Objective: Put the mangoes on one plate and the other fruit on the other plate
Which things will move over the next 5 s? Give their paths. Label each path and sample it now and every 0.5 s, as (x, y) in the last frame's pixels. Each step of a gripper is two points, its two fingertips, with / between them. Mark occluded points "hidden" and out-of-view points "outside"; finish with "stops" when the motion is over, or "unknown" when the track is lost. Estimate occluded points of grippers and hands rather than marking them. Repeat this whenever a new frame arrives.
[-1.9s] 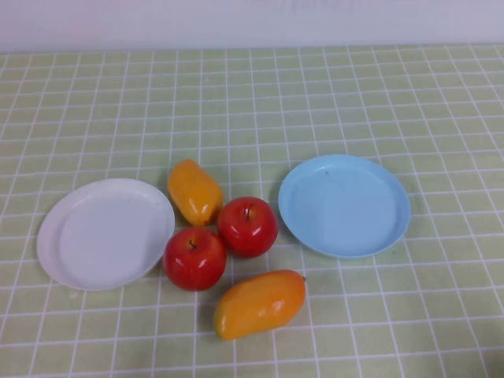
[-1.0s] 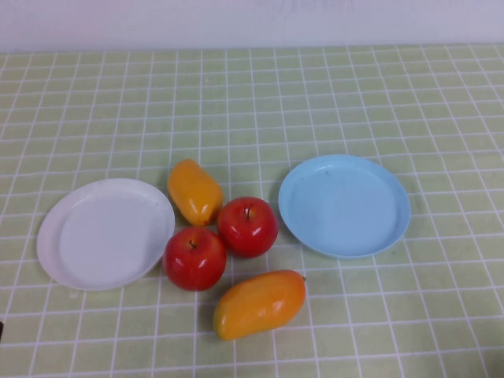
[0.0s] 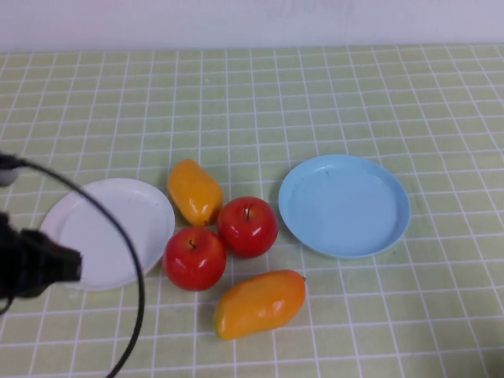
red apple: (194, 258) (194, 258) (194, 258) (194, 258) (196, 265) (197, 269) (195, 269) (193, 269) (177, 260) (140, 237) (119, 223)
robot's left gripper: (70, 264)/(70, 264) (175, 236)/(175, 236) (179, 224)/(219, 254) (184, 226)/(224, 255) (192, 238)/(230, 267) (181, 215)/(219, 246) (174, 240)/(210, 272) (178, 245)/(211, 274) (176, 222)/(209, 251) (88, 193)/(128, 209) (83, 193)/(130, 212)

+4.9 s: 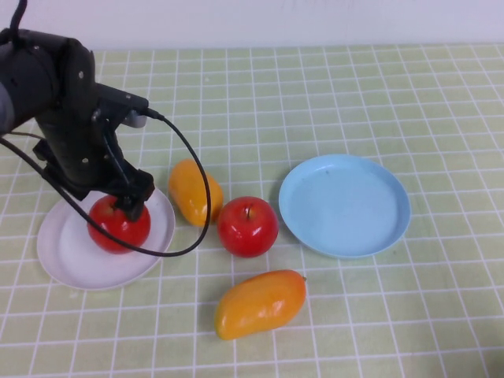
red apple: (119, 223) (118, 222) (117, 221) (119, 221) (117, 221) (117, 221) (117, 221) (110, 222) (100, 223) (87, 223) (65, 223)
red apple: (247, 227) (247, 227) (247, 227) (248, 227) (249, 225) (246, 207) (189, 188) (156, 189) (163, 201) (154, 212) (132, 217)
white plate: (106, 233) (106, 233) (106, 233) (106, 233) (106, 233) (106, 233) (106, 233) (103, 234) (98, 234) stops
robot's left gripper: (88, 194)/(133, 213) (154, 161)/(201, 182) (230, 171)/(272, 198) (229, 188)/(268, 215) (235, 200)/(273, 227) (234, 197)/(269, 221) (179, 155)/(218, 180) (105, 168)/(147, 189) (133, 153)/(175, 172) (145, 200)/(185, 217) (113, 188)/(151, 210)

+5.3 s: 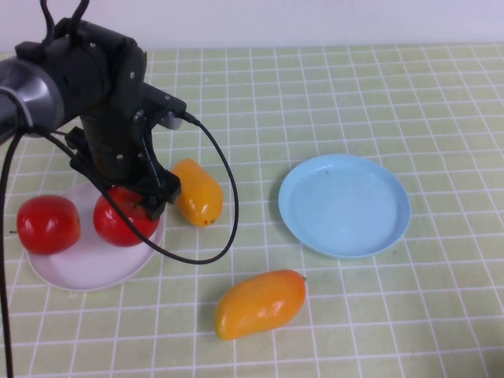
red apple: (126, 216) (127, 221) (129, 226) stops
robot's left gripper: (112, 188)/(153, 212) (102, 171)/(147, 196) (57, 193)/(58, 193) outside outside outside outside stops

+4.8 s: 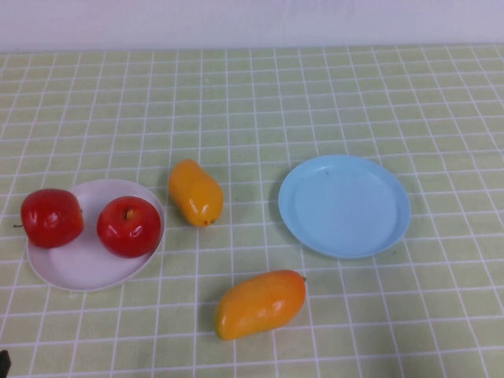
large orange mango: (260, 304) (260, 304) (260, 304) (260, 304) (258, 304) (280, 238) (310, 192) (325, 198) (316, 200) (306, 202) (306, 202)
small yellow-orange mango: (195, 192) (195, 192) (195, 192) (195, 192) (195, 192) (195, 192) (195, 192) (196, 192) (199, 191) (202, 190) (206, 188)
robot's right gripper: outside outside (296, 257)/(298, 252) (271, 332)/(255, 271) (268, 341)/(251, 287) (237, 292)/(246, 252) (308, 185)/(345, 177) (306, 193)/(354, 185) (198, 161)/(241, 142) (179, 198)/(218, 178) (189, 209)/(220, 193)

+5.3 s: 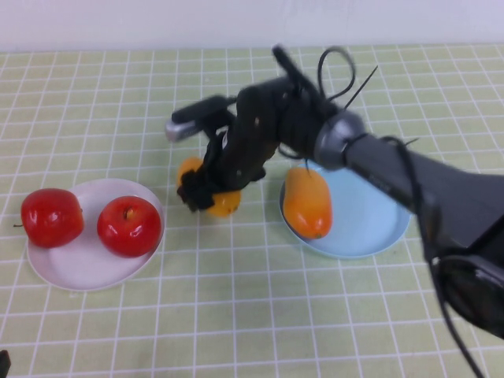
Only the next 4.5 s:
small yellow-orange mango: (209, 187) (304, 138) (341, 168) (357, 204) (354, 200) stops
robot's right gripper: (194, 203)/(226, 187) (287, 135)/(327, 125) (334, 206)/(373, 200) (335, 164)/(385, 157) (440, 207)/(441, 207) outside outside outside outside outside

